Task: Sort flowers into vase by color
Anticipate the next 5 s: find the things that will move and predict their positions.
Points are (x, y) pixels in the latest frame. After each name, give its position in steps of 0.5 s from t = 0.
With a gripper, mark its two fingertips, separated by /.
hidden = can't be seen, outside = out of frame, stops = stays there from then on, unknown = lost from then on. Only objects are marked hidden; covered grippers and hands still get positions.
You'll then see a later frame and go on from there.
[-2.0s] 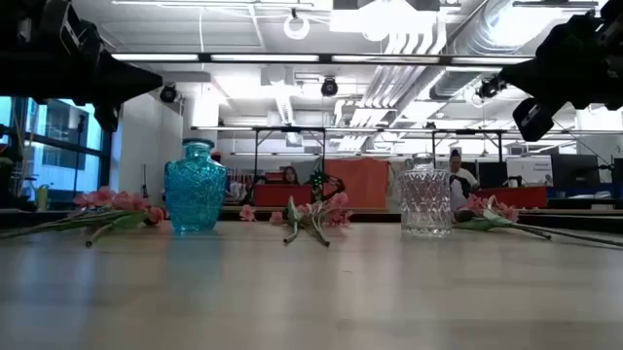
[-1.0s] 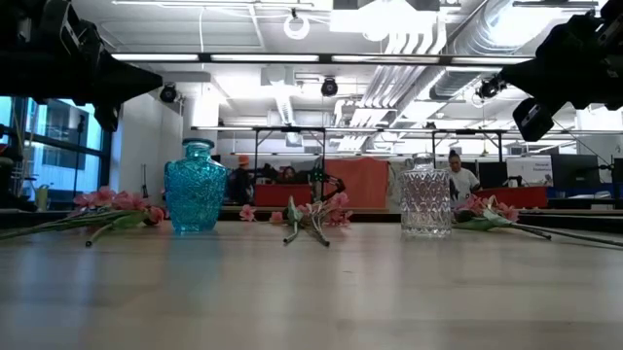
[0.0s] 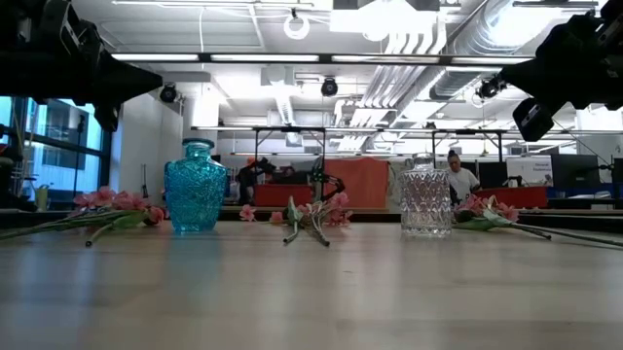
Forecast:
dark tulip with green leaves: (524, 229) (524, 229) (524, 229) (524, 229) (524, 229) (524, 229) (524, 229) (490, 177) (431, 93) (413, 77) (410, 80)
robot's right gripper: (502, 77)/(502, 77) (502, 77)/(502, 77) (497, 67)/(497, 67) (475, 10)/(475, 10) (488, 147)/(501, 154) (493, 205)/(512, 208) (488, 231)/(505, 231) (476, 197)/(477, 197) (396, 37)/(396, 37) (398, 44)/(398, 44) (399, 50)/(399, 50)

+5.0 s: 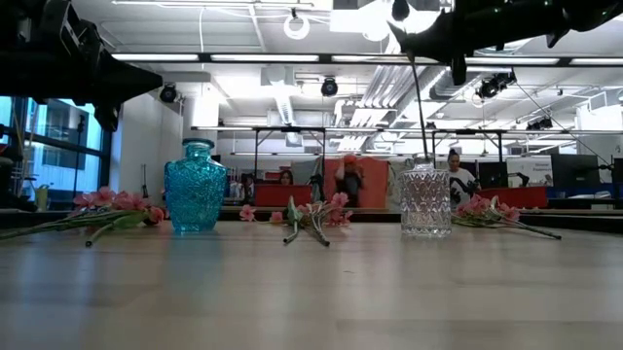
dark tulip with green leaves: (410, 80) (412, 108) (415, 130) stops
dark tulip with green leaves: (291, 222) (291, 222) (291, 222) (291, 222) (291, 222) (291, 222) (291, 222) (291, 222) (291, 222) (291, 222) (265, 135)
pink blossom sprig: (308, 218) (308, 218) (308, 218) (308, 218) (308, 218) (308, 218) (308, 218) (308, 218) (308, 218) (308, 218) (293, 218)
robot's right gripper: (399, 50)/(399, 50) (401, 57)/(404, 73) (436, 41)/(440, 66) (517, 21)/(514, 70) outside/(446, 20) (255, 122)/(299, 150) (269, 185)/(307, 195) (265, 205)/(292, 213) (278, 210)/(299, 214) (280, 228)/(298, 231) (260, 142)/(261, 142)

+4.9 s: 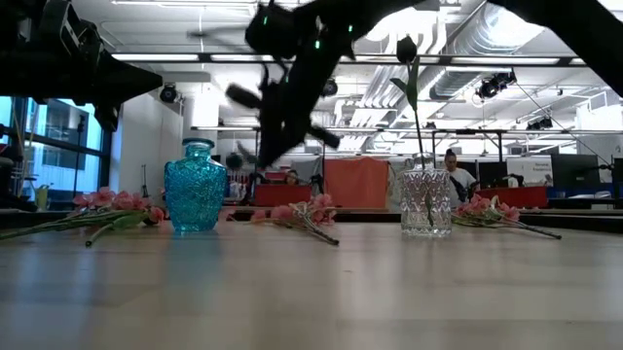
dark tulip with green leaves: (258, 160) (295, 31) (376, 37) (405, 53) (401, 67) (398, 74) (397, 76) (392, 87) (389, 117) stops
robot's left gripper: (163, 82)/(163, 82) (163, 82)/(163, 82) (163, 82)/(163, 82) (163, 82)/(163, 82) (163, 82)/(163, 82) (163, 82)/(163, 82) (163, 82)/(163, 82) (163, 82)/(163, 82) (163, 82)/(163, 82) (163, 68)/(163, 68) outside
robot's right gripper: (262, 167)/(262, 168) (285, 36)/(285, 36) outside (387, 21)/(387, 21) (388, 25)/(388, 25) (385, 49)/(385, 49) (385, 53)/(385, 53) (389, 48)/(395, 57) (413, 5)/(414, 38) outside outside

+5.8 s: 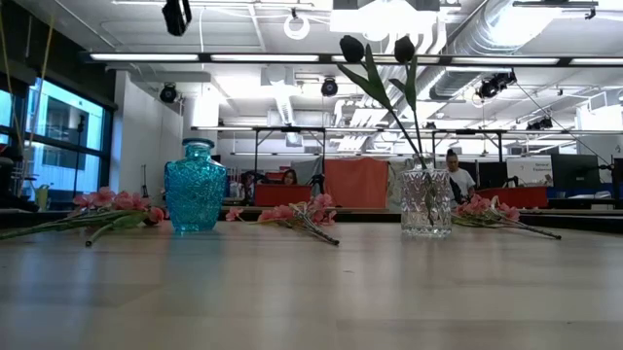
dark tulip with green leaves: (123, 226) (123, 226) (123, 226) (121, 226) (113, 227) (102, 169) (118, 119) (211, 24) hidden hidden hidden
pink blossom sprig: (90, 213) (90, 213) (90, 213) (90, 213) (90, 213) (95, 216) (101, 216) stops
robot's left gripper: outside (135, 98)/(154, 83) (96, 189)/(121, 189) (101, 226)/(127, 225) (101, 234)/(104, 234) (86, 150)/(86, 150) (110, 113)/(110, 113) (196, 9)/(196, 9) outside outside outside
robot's right gripper: outside (467, 39)/(474, 55) (448, 34)/(458, 56) (430, 38)/(443, 59) (422, 37)/(436, 58) (421, 36)/(434, 57) (419, 36)/(433, 56) outside outside outside outside

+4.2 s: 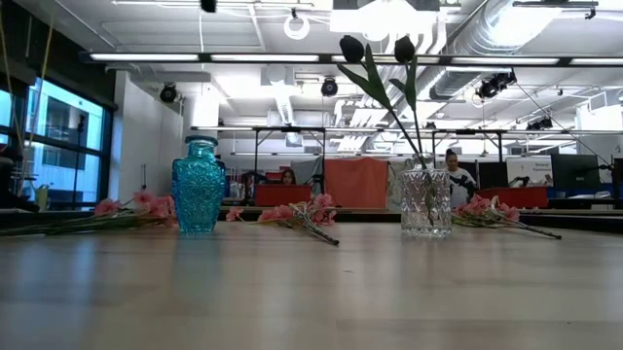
dark tulip with green leaves: hidden hidden hidden (306, 2) (398, 31) (413, 48) (420, 60) (428, 71) (426, 74) stops
robot's left gripper: outside outside outside outside (214, 25)/(218, 13) (222, 32)/(225, 17) (224, 26)/(228, 10) stops
robot's right gripper: outside outside outside outside outside (409, 13)/(409, 13) (408, 30)/(408, 30) (418, 23)/(418, 23) (406, 24)/(406, 24) (414, 33)/(414, 33) (412, 27)/(412, 27)

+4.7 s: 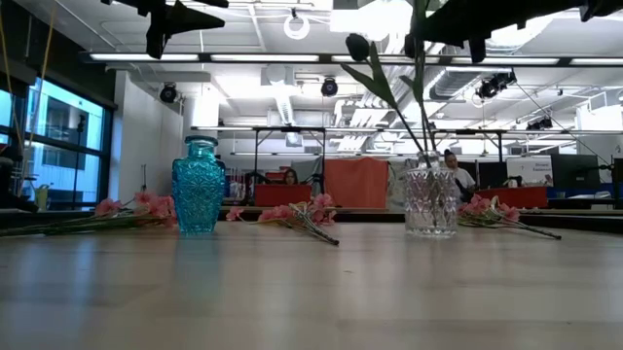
dark tulip with green leaves: (423, 80) (424, 73) (425, 66) (425, 67) (425, 72) (425, 78) (427, 84) (435, 113) (429, 139) stops
robot's left gripper: (224, 24)/(228, 8) (224, 24)/(228, 8) (224, 24)/(228, 9) (224, 26)/(227, 11) (224, 26)/(227, 11) (224, 26)/(227, 11) (224, 25)/(228, 11) (219, 7)/outside (136, 94)/(142, 83) (66, 194)/(82, 191) (69, 223)/(84, 222)
robot's right gripper: (409, 35)/(409, 35) (412, 31)/(412, 31) (412, 29)/(412, 29) (415, 19)/(415, 19) (411, 24)/(411, 24) (406, 32)/(407, 32) (411, 34)/(413, 55) (455, 29)/(458, 57) (505, 15)/(509, 45) (500, 22)/(506, 48) (499, 24)/(506, 49)

